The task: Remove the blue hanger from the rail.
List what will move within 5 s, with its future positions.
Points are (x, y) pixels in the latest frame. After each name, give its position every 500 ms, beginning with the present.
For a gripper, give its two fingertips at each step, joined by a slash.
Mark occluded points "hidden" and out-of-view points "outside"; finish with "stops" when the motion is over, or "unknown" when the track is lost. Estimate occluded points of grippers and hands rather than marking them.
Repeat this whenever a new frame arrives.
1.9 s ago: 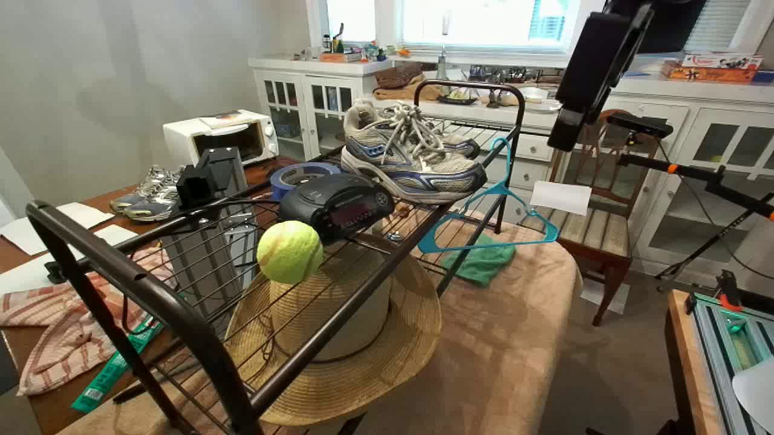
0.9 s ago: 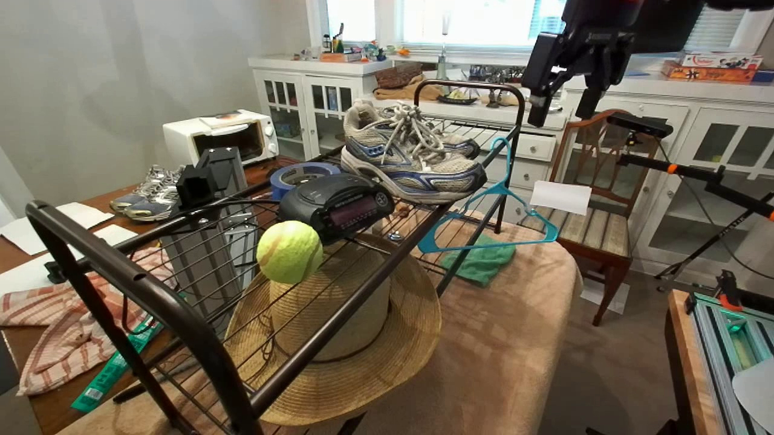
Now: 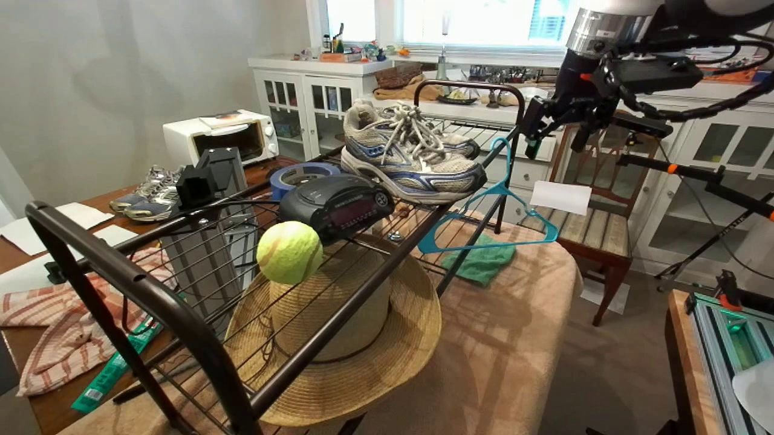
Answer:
gripper: (574, 150)/(532, 156) (588, 163)/(542, 169) (581, 157)/(536, 161) (564, 153)/(525, 152) (552, 157)/(517, 155) (545, 158)/(512, 162) (539, 159)/(513, 164) (538, 157)/(511, 164) (538, 154)/(509, 161) (528, 157)/(504, 163) (525, 158)/(502, 163)

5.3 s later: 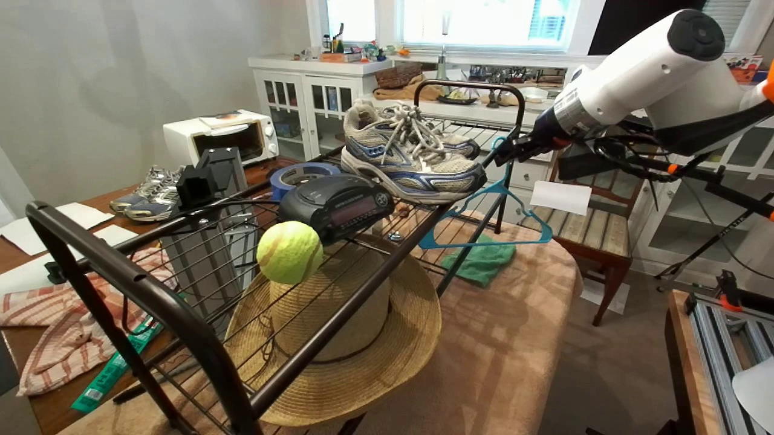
blue plastic hanger: (489, 209) (492, 209) (496, 210) (500, 210) (505, 208) (511, 206) (525, 213) (537, 227) (549, 248) (551, 271) (536, 262)
gripper: (519, 158)/(498, 162) (517, 161)/(498, 164) (511, 161)/(502, 162) (509, 158)/(506, 158) (512, 153)/(508, 153) (531, 159)/(529, 158) (538, 168)/(536, 168) (542, 176)/(539, 177) (545, 193)/(543, 194) (544, 217)/(541, 218) (531, 216)/(528, 217)

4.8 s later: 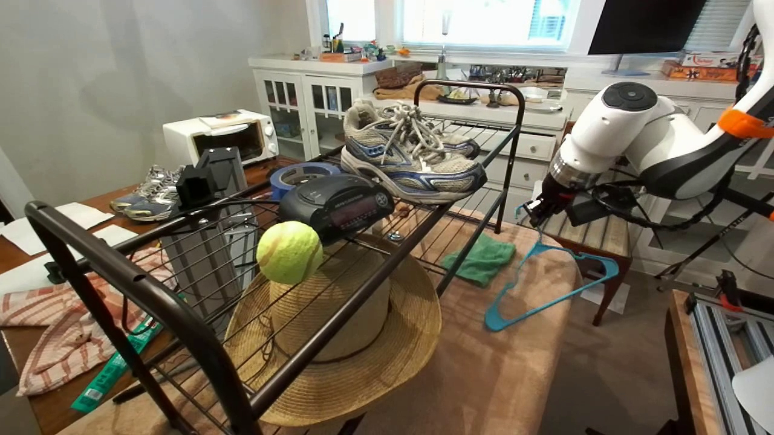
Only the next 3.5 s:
blue plastic hanger: (545, 273) (522, 246) (510, 238) (508, 246) stops
gripper: (537, 222)/(534, 223) (523, 202)/(520, 203) (517, 196)/(514, 196) (516, 196)/(510, 197) (523, 190)/(499, 194) (526, 194)/(498, 199) (528, 198)/(509, 216) (546, 180)/(532, 205)

